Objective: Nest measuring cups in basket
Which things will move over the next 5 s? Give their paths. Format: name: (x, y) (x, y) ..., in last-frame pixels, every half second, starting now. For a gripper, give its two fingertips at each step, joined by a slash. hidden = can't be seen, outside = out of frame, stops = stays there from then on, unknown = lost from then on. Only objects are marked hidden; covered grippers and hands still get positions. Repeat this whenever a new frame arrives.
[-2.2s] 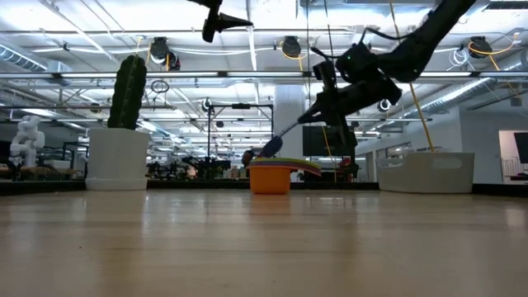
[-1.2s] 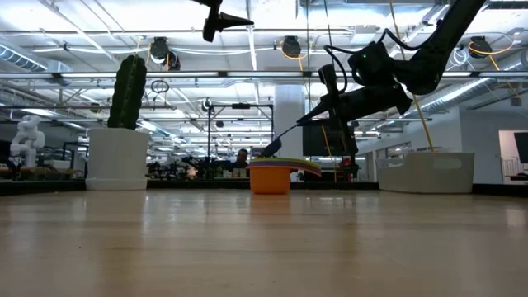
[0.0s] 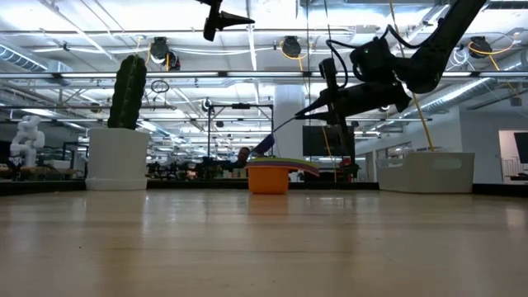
small dark blue measuring cup: (267, 143) (269, 149) (271, 152) (272, 155) (273, 159) stops
robot's right gripper: (295, 116)/(295, 116) (297, 123)/(297, 125) (299, 126)/(303, 135) (303, 135)/(311, 150) (309, 138)/(319, 155) (321, 132)/(329, 150) (321, 88)/(324, 103) (308, 108)/(310, 115) (307, 158)/(307, 163) (306, 174)/(306, 178) (302, 177)/(305, 181)

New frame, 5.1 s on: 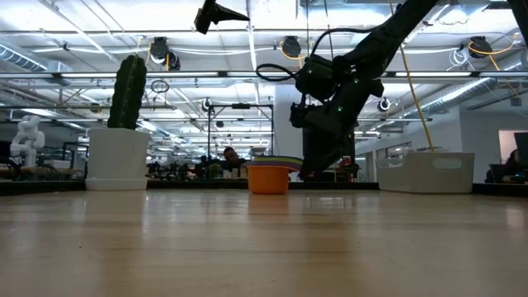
small dark blue measuring cup: (271, 162) (271, 162) (271, 162) (271, 162) (271, 162) (271, 162) (270, 162) (266, 160) (265, 157) (270, 148) (275, 138)
orange measuring cup: (269, 180) (269, 180) (269, 180) (269, 180) (269, 180) (269, 180) (268, 180) (264, 179) (263, 176) (268, 167) (275, 156)
purple measuring cup: (272, 171) (272, 171) (272, 171) (272, 171) (272, 171) (272, 171) (270, 171) (266, 169) (265, 166) (270, 157) (275, 146)
green measuring cup: (273, 166) (273, 166) (273, 166) (273, 166) (273, 166) (273, 166) (270, 166) (266, 164) (265, 161) (270, 152) (275, 141)
robot's left gripper: (250, 18)/outside (255, 13)/outside (258, 16)/outside (250, 31)/(264, 3) (249, 34)/(262, 6) (250, 32)/(263, 4) (250, 33)/(263, 4) (250, 32)/(263, 4) (250, 33)/(263, 4) (253, 28)/outside (254, 25)/outside
robot's right gripper: (302, 178)/(306, 181) (304, 171)/(315, 173) (305, 147)/(316, 150) (294, 147)/(306, 152) (288, 162)/(303, 166) (280, 179)/(294, 180) (284, 180)/(292, 181) (285, 181)/(290, 181) (285, 174)/(289, 174) (285, 165)/(289, 166) (284, 154)/(288, 155)

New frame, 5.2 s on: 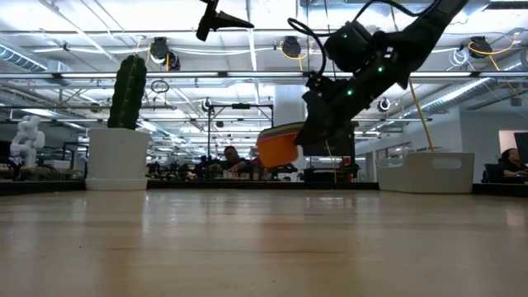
small dark blue measuring cup: (278, 133) (311, 112) (350, 112) (375, 136) (395, 162) hidden hidden hidden hidden hidden hidden
orange measuring cup: (278, 151) (312, 127) (355, 123) (386, 143) (414, 165) (416, 169) stops
purple measuring cup: (278, 141) (311, 119) (352, 116) (382, 138) (408, 161) hidden hidden hidden hidden hidden hidden
green measuring cup: (278, 136) (311, 115) (350, 114) (379, 135) (404, 158) hidden hidden hidden hidden hidden hidden
robot's left gripper: (254, 25)/outside (254, 25)/outside (254, 24)/outside (254, 24)/outside (254, 26)/outside (254, 26)/outside (254, 26)/outside (253, 29)/outside (252, 32)/(264, 3) (252, 32)/(263, 3) (250, 35)/(261, 7)
robot's right gripper: (295, 144)/(300, 145) (321, 117)/(328, 118) (360, 113)/(368, 112) (391, 116)/(400, 116) (417, 138)/(423, 137) (420, 146)/(423, 146) (418, 141)/(425, 141) (412, 125)/(419, 127) (397, 123)/(412, 129) (380, 99)/(404, 113) (394, 106)/(422, 116)

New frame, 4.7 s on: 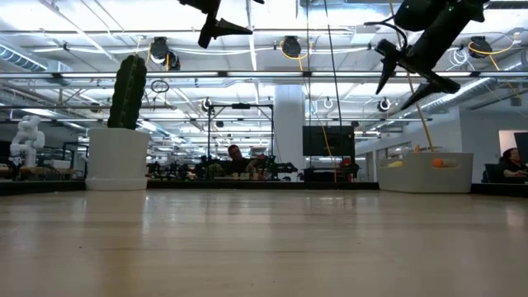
robot's left gripper: (253, 32)/(263, 2) (251, 35)/(261, 6) (253, 31)/(264, 1) (252, 33)/(264, 5) (248, 41)/(260, 14) (252, 20)/outside (252, 7)/outside (251, 12)/outside (249, 15)/outside (249, 15)/outside (241, 22)/outside
robot's right gripper: (377, 95)/(400, 109) (395, 107)/(423, 117) (393, 124)/(421, 134) (395, 141)/(423, 149) (392, 145)/(414, 152) (391, 153)/(414, 162) (395, 161)/(418, 169) (401, 162)/(413, 166) (406, 157)/(407, 157) (408, 151)/(409, 151) (410, 156)/(411, 156)

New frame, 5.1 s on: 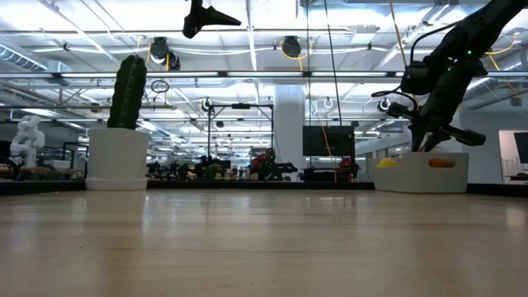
robot's left gripper: (241, 23)/outside (241, 23)/outside (240, 24)/outside (238, 10)/outside outside outside outside (218, 12)/outside (216, 14)/outside (207, 49)/(210, 44) (207, 80)/(207, 79)
robot's right gripper: (413, 160)/(414, 160) (411, 153)/(425, 158) (410, 138)/(427, 146) (411, 123)/(427, 132) (390, 95)/(402, 107) (370, 66)/(374, 76) (369, 64)/(369, 65) (363, 41)/(363, 41) (369, 36)/(369, 36) (390, 59)/(390, 59) (397, 78)/(397, 78)

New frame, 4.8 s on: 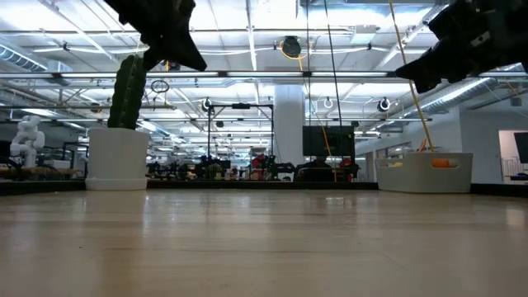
robot's left gripper: (205, 69)/(205, 68) (198, 107)/(198, 107) (192, 120)/(192, 120) (172, 125)/(172, 125) (163, 137)/(163, 136) stops
robot's right gripper: (396, 72)/(396, 72) (403, 94)/(403, 94) (401, 94)/(401, 94) (403, 100)/(403, 100) (406, 103)/(406, 103) (406, 84)/(406, 84) (409, 71)/(409, 71) (418, 65)/(418, 65) (419, 64)/(419, 64) (418, 44)/(418, 44) (417, 38)/(417, 38)

